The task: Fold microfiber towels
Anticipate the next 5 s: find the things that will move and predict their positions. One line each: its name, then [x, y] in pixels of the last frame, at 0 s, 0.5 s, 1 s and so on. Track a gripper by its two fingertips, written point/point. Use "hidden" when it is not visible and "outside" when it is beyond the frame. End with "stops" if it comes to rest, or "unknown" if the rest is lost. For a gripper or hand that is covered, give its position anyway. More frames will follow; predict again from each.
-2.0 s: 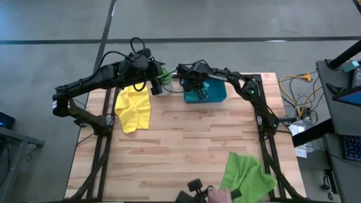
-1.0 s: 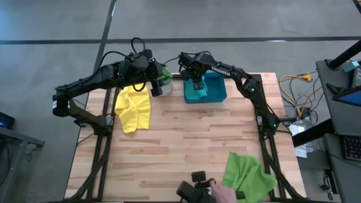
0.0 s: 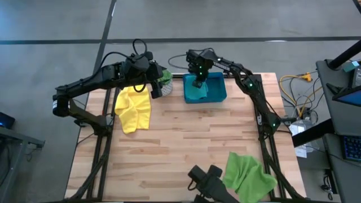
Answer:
robot's right gripper: [202, 81]/[202, 81] [203, 93]/[203, 93] [204, 81]/[204, 81] [203, 78]/[203, 78] [191, 91]/[191, 91] [185, 80]/[185, 80] [185, 80]/[185, 80] [184, 79]/[184, 79] [190, 78]/[190, 78] [197, 77]/[197, 77] [202, 79]/[202, 79]

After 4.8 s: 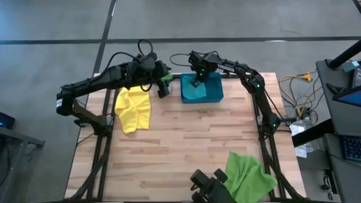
robot's left gripper: [171, 69]/[174, 78] [171, 69]/[174, 78] [171, 69]/[174, 78] [171, 70]/[174, 79] [170, 70]/[174, 79] [170, 70]/[174, 79] [171, 71]/[174, 80] [171, 71]/[174, 80] [180, 90]/[181, 99] [198, 126]/[196, 132] [226, 139]/[223, 146]
robot's right gripper: [201, 80]/[201, 80] [202, 86]/[202, 86] [201, 88]/[201, 88] [201, 90]/[201, 90] [202, 90]/[202, 90] [192, 87]/[192, 87] [190, 83]/[190, 83] [209, 88]/[209, 88] [219, 121]/[219, 121] [229, 143]/[229, 142] [239, 143]/[238, 142]

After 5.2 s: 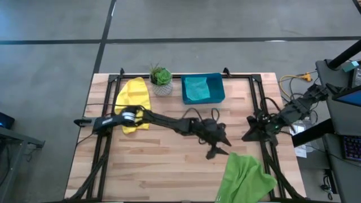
green microfiber towel: [244, 180] [244, 180] [244, 180] [234, 172] [212, 157] [198, 144] [197, 141] [198, 142] [196, 144] [193, 146] [190, 147]
robot's left gripper: [231, 146]/[229, 154] [232, 149]/[231, 157] [229, 155]/[228, 161] [210, 148]/[210, 148] [182, 132]/[182, 132] [177, 118]/[177, 119] [171, 128]/[172, 132] [174, 143]/[174, 146] [166, 144]/[166, 145] [167, 145]/[167, 146] [155, 150]/[156, 151]
robot's right gripper: [243, 140]/[242, 140] [245, 136]/[244, 135] [244, 136]/[243, 135] [243, 136]/[242, 135] [237, 133]/[237, 132] [225, 143]/[225, 142] [211, 150]/[211, 149] [212, 155]/[213, 154] [224, 148]/[225, 147] [219, 152]/[219, 151] [227, 150]/[227, 150]

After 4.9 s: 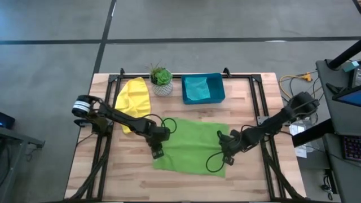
robot's left gripper: [157, 150]/[157, 151] [160, 141]/[160, 141] [157, 153]/[157, 154] [149, 169]/[148, 172] [150, 163]/[146, 169] [149, 163]/[148, 165] [149, 163]/[149, 164] [149, 165]/[149, 165] [150, 167]/[150, 167] [154, 160]/[154, 160] [161, 140]/[161, 140]
robot's right gripper: [225, 151]/[225, 151] [223, 143]/[223, 143] [217, 155]/[217, 155] [221, 178]/[220, 176] [213, 190]/[212, 184] [213, 182]/[213, 176] [216, 178]/[215, 171] [218, 177]/[218, 172] [223, 178]/[223, 178] [228, 173]/[228, 173] [232, 158]/[232, 158]

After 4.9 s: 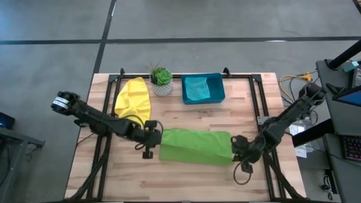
green microfiber towel: [196, 147] [196, 144] [196, 144] [196, 143] [195, 142] [196, 140] [196, 139] [194, 139] [192, 139] stops
robot's left gripper: [160, 143]/[160, 143] [162, 133]/[162, 133] [163, 134]/[163, 134] [164, 133]/[164, 133] [161, 131]/[161, 131] [160, 127]/[160, 127] [161, 125]/[162, 130] [165, 138]/[166, 139] [162, 145]/[162, 145] [174, 149]/[174, 149] [202, 137]/[202, 137]
robot's right gripper: [233, 161]/[233, 161] [230, 150]/[230, 150] [227, 140]/[227, 140] [227, 138]/[227, 138] [227, 137]/[227, 137] [227, 132]/[228, 132] [226, 130]/[228, 126] [226, 131]/[228, 128] [220, 134]/[221, 132] [208, 151]/[208, 148] [209, 162]/[210, 159]

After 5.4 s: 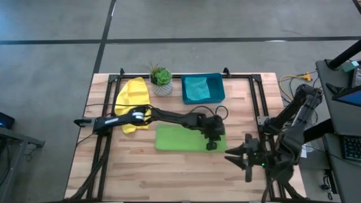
green microfiber towel: [190, 139] [182, 133] [183, 134] [184, 136] [186, 140] [185, 140] [185, 140] [185, 142] [186, 144] [188, 149] [190, 153]
robot's left gripper: [221, 139]/[221, 139] [205, 115]/[205, 115] [178, 122]/[178, 122] [152, 136]/[152, 136] [163, 161]/[163, 161] [153, 157]/[153, 157] [153, 156]/[153, 156] [157, 155]/[157, 155] [161, 155]/[161, 155] [180, 150]/[180, 150] [178, 158]/[178, 158]
robot's right gripper: [225, 157]/[225, 152] [229, 148]/[231, 144] [224, 144]/[226, 140] [208, 143]/[209, 139] [195, 149]/[197, 144] [191, 176]/[189, 167] [188, 176]/[184, 168] [188, 178]/[184, 173] [187, 177]/[187, 177] [195, 188]/[195, 188] [197, 187]/[197, 186]

